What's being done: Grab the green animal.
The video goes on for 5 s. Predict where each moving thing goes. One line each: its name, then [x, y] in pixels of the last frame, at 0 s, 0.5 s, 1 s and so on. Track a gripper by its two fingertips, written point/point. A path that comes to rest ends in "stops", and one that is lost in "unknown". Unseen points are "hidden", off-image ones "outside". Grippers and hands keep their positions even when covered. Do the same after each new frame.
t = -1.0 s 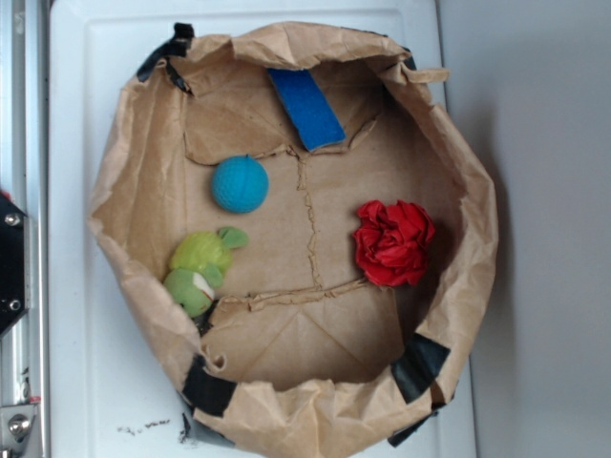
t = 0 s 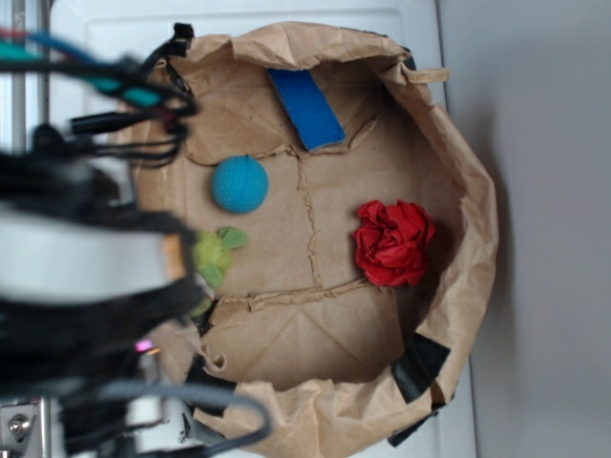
green plush animal: [200, 269] [200, 269] [200, 269] [200, 269] [200, 269] [200, 269] [200, 269] [198, 270] [185, 274] [178, 270] [186, 273]
black robot gripper: [100, 367]/[100, 234] [225, 293]/[225, 174] [250, 279]/[250, 162] [253, 261]/[253, 159] [231, 258]/[239, 164] [201, 284]/[231, 192] [205, 291]/[233, 200] [212, 295]/[235, 205] [221, 294]/[241, 205] [221, 284]/[236, 201] [225, 275]/[249, 180]

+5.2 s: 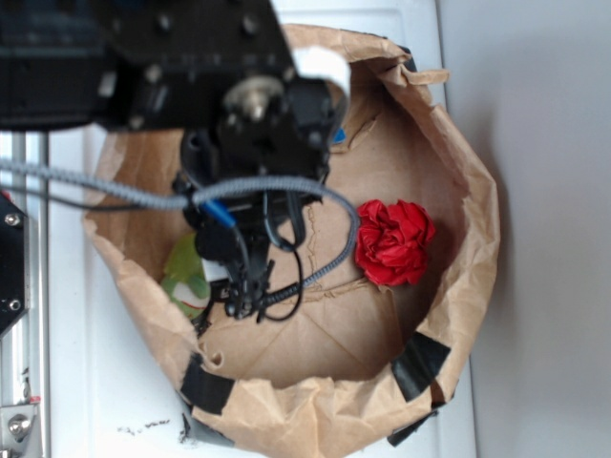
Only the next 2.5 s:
green plush animal: [189, 274] [189, 274] [186, 272] [179, 267] [171, 268] [162, 266]
black robot gripper: [227, 271]/[254, 172] [226, 283]/[250, 187] [224, 290]/[244, 199] [220, 290]/[233, 205] [210, 284]/[221, 202] [200, 279]/[221, 186]

